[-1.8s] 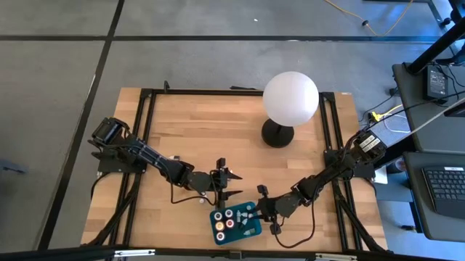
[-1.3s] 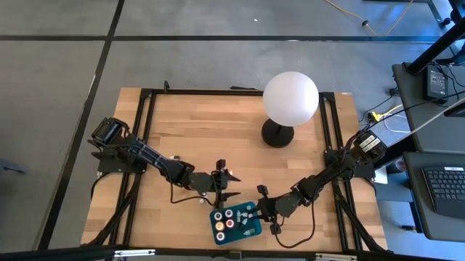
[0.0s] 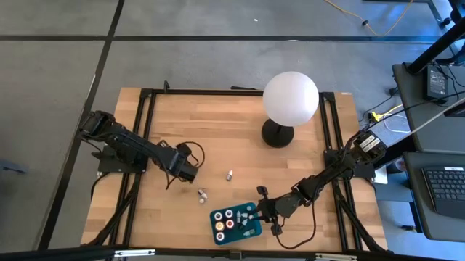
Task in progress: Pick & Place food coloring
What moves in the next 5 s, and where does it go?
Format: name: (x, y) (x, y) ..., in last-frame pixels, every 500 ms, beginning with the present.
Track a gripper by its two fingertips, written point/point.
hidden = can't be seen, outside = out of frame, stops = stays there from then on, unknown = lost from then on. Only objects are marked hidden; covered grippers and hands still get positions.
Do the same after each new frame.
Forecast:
robot's left gripper: (172, 155)/(178, 163) (175, 153)/(180, 161) (171, 156)/(176, 164) (174, 157)/(178, 166) (173, 158)/(179, 166) (173, 162)/(177, 167) (174, 169)/(176, 171) (183, 150)/(184, 152) (180, 146)/(187, 152) (174, 144)/(181, 151) (174, 148)/(181, 154)

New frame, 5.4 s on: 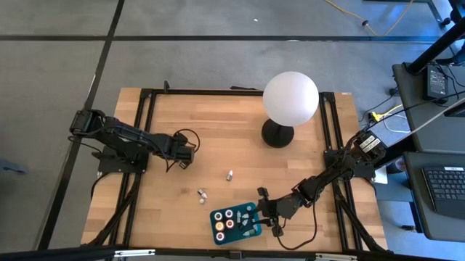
robot's left gripper: (176, 150)/(179, 153) (176, 159)/(177, 160) (177, 155)/(179, 157) (176, 148)/(183, 157) (176, 144)/(182, 153) (179, 145)/(184, 154) (175, 148)/(178, 155) (177, 150)/(178, 153) (184, 152)/(185, 155) (226, 167)/(226, 171) (243, 193)/(241, 198)
robot's right gripper: (253, 222)/(251, 214) (253, 222)/(251, 214) (253, 222)/(251, 214) (253, 222)/(251, 214) (253, 222)/(250, 214) (253, 222)/(250, 214) (253, 222)/(250, 214) (253, 222)/(250, 214) (257, 225)/(254, 217) (255, 214)/(253, 206) (251, 207)/(249, 199)

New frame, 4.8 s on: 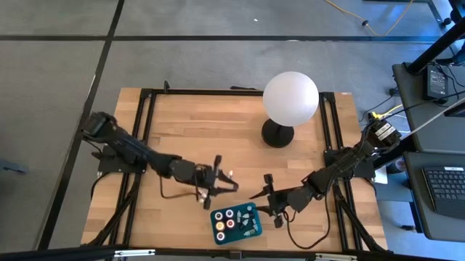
small food coloring bottle: (235, 187) (241, 194) (241, 196) (241, 195) (241, 194) (241, 194) (241, 194) (244, 202) (247, 214) stops
robot's left gripper: (238, 184)/(237, 189) (244, 194)/(243, 199) (244, 194)/(243, 200) (245, 193)/(243, 199) (245, 193)/(243, 198) (245, 193)/(243, 199) (245, 192)/(243, 200) (245, 190)/(241, 203) (237, 187)/(234, 200) (225, 191)/(224, 201) (213, 198)/(213, 207)
robot's right gripper: (251, 207)/(249, 199) (248, 205)/(247, 196) (243, 199)/(242, 189) (243, 202)/(242, 192) (239, 199)/(238, 190) (239, 198)/(238, 191) (239, 196)/(238, 193) (243, 205)/(242, 202) (250, 218)/(250, 215) (252, 221)/(251, 216) (253, 222)/(251, 217)

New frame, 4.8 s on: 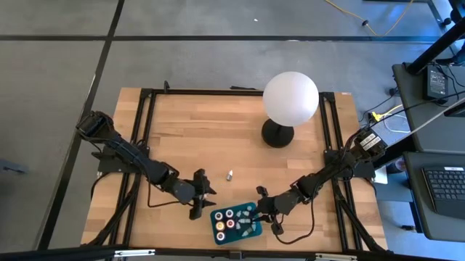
robot's left gripper: (216, 194)/(216, 204) (200, 196)/(202, 205) (201, 199)/(202, 207) (196, 191)/(198, 198) (190, 185)/(195, 189) (189, 186)/(194, 190) (190, 184)/(192, 190) (189, 181)/(188, 188) (198, 183)/(195, 189) stops

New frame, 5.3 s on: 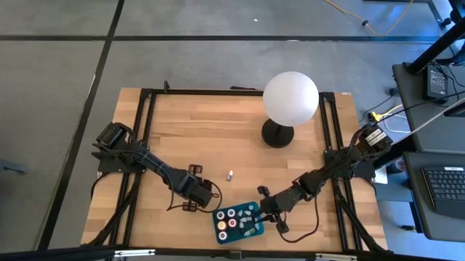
small food coloring bottle: hidden hidden (227, 191) (231, 197) (235, 203) (239, 209) (240, 208) (240, 209) (243, 209) (247, 210) (248, 212)
robot's left gripper: (199, 187)/(198, 191) (209, 183)/(209, 188) (228, 189)/(228, 194) (236, 196)/(235, 201) (238, 206)/(238, 211) (240, 208)/(239, 212) (241, 207)/(240, 211) (241, 207)/(240, 212) (237, 200)/(235, 210) (229, 196)/(228, 206) (211, 189)/(212, 198)
robot's right gripper: (256, 222)/(254, 217) (256, 221)/(254, 216) (251, 213)/(249, 208) (251, 214)/(248, 209) (246, 215)/(241, 204) (244, 215)/(238, 204) (243, 214)/(239, 206) (241, 210)/(240, 208) (242, 207)/(240, 205) (249, 212)/(248, 209) (250, 214)/(249, 211)

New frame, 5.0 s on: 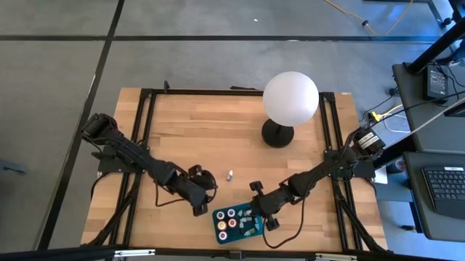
robot's left gripper: (211, 189)/(212, 198) (207, 188)/(210, 196) (201, 186)/(205, 194) (201, 188)/(204, 194) (203, 189)/(204, 192) (199, 185)/(200, 188) (221, 192)/(221, 196) (225, 197)/(225, 202) (228, 200)/(227, 204) stops
robot's right gripper: (250, 214)/(249, 211) (251, 215)/(249, 210) (251, 215)/(249, 210) (251, 215)/(249, 210) (251, 215)/(249, 209) (254, 213)/(252, 207) (249, 211)/(246, 206) (235, 206)/(233, 200) (232, 206)/(230, 200) stops

